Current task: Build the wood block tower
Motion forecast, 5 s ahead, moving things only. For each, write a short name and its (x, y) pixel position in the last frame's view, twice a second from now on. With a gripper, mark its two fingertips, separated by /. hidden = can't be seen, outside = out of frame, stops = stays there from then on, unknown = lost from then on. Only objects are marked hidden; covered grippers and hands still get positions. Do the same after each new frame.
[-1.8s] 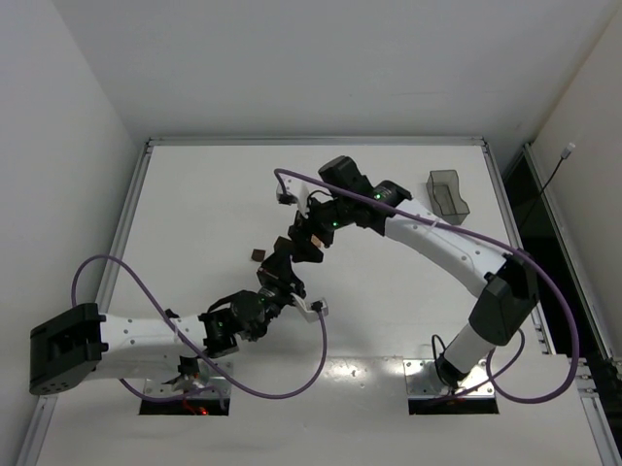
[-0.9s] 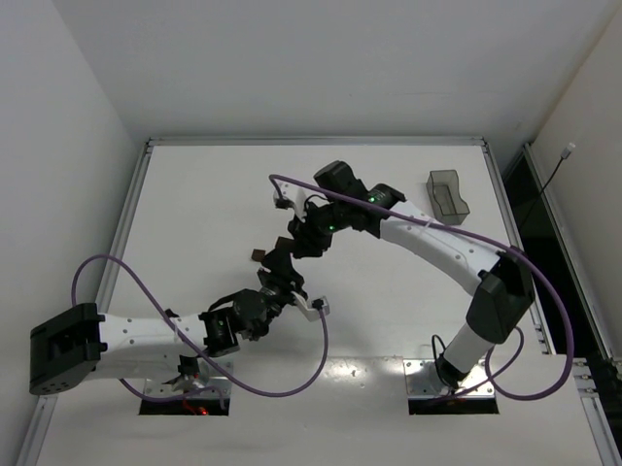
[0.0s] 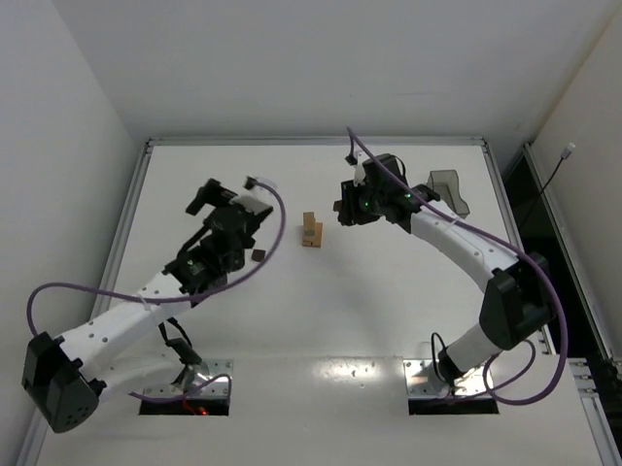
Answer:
long dark brown wood block: (341, 207) hidden hidden hidden hidden hidden (309, 216) stops
robot's left gripper: (205, 189)/(240, 205) (167, 206)/(204, 207) (176, 209)/(212, 208) (181, 206)/(217, 206) (184, 207)/(219, 207) (185, 204)/(220, 204) (188, 206)/(222, 206) (189, 204)/(223, 204) (191, 208)/(225, 209) (192, 214)/(226, 214) (195, 206)/(229, 207)
robot's right gripper: (339, 218)/(346, 217) (308, 214)/(315, 214) (313, 216)/(320, 216) (307, 215)/(315, 215) (303, 217)/(310, 217) (304, 220)/(311, 220) (306, 220)/(313, 220) (298, 220)/(315, 220) (298, 220)/(324, 215) (347, 194)/(348, 194) (332, 206)/(332, 206)

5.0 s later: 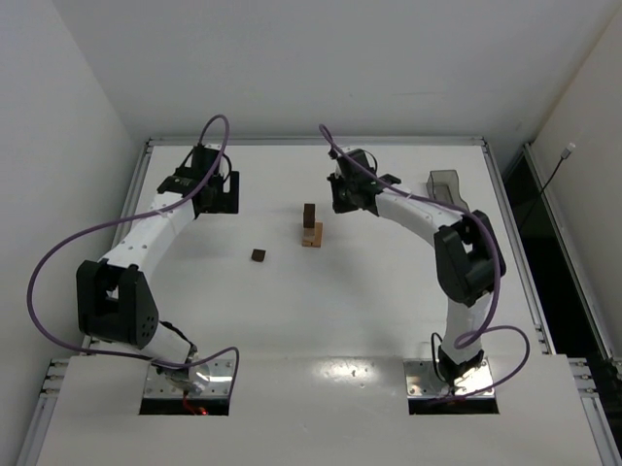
robot's left gripper: (195, 206)/(229, 207) (197, 205)/(231, 206) (198, 206)/(232, 207) (199, 205)/(232, 207) (207, 214)/(228, 215) (235, 258)/(257, 263) (249, 249)/(269, 254) (253, 252)/(269, 257) (255, 252)/(269, 256) (259, 252)/(267, 254) (261, 252)/(269, 254)
robot's right gripper: (333, 207)/(333, 207) (325, 208)/(326, 208) (319, 210)/(324, 209) (316, 211)/(324, 210) (332, 211)/(332, 211) (373, 201)/(378, 201) (389, 210)/(394, 210) stops

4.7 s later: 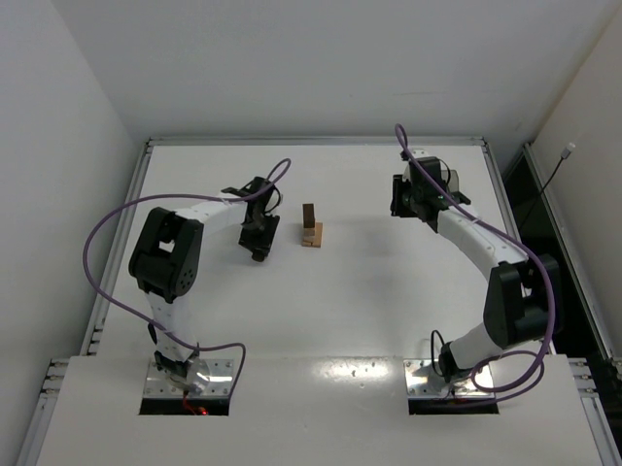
small dark wood block: (259, 255) (264, 235) (270, 214) (276, 194) (276, 196) (280, 199) (284, 202) (284, 202) (284, 202) (293, 196) (303, 188)
robot's left gripper: (259, 252)/(267, 254) (269, 241)/(277, 242) (270, 192)/(274, 190) (278, 188)/(278, 184) (278, 193)/(277, 188) (281, 196)/(280, 191) (286, 199)/(286, 194) (287, 198)/(286, 194) (287, 199)/(286, 194) (279, 206)/(278, 188) (228, 192)/(246, 184)
robot's right gripper: (392, 207)/(397, 207) (389, 208)/(397, 207) (362, 206)/(374, 201) (326, 207)/(331, 196) (297, 212)/(300, 195) (288, 212)/(293, 194) (290, 207)/(296, 190) (285, 212)/(291, 194) (280, 206)/(283, 199) (284, 206)/(288, 199) (303, 186)/(307, 182)

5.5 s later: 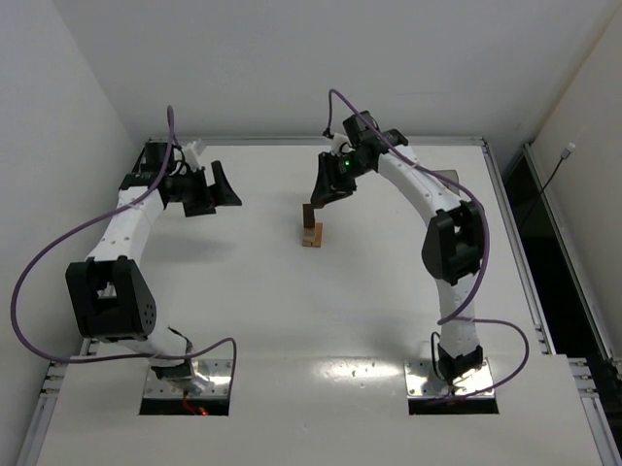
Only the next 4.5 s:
robot's left gripper: (218, 210)/(240, 203) (217, 210)/(239, 203) (218, 212)/(240, 205) (218, 212)/(240, 204) (219, 212)/(240, 204) (220, 213)/(240, 205) (220, 213)/(240, 205) (221, 214)/(241, 206) (220, 214)/(242, 205) (208, 224)/(236, 219)
robot's right gripper: (313, 201)/(318, 202) (305, 196)/(312, 196) (305, 204)/(312, 204) (305, 206)/(311, 206) (303, 207)/(310, 207) (304, 211)/(311, 210) (304, 212)/(311, 211) (302, 212)/(313, 211) (296, 209)/(313, 206) (339, 197)/(362, 185)

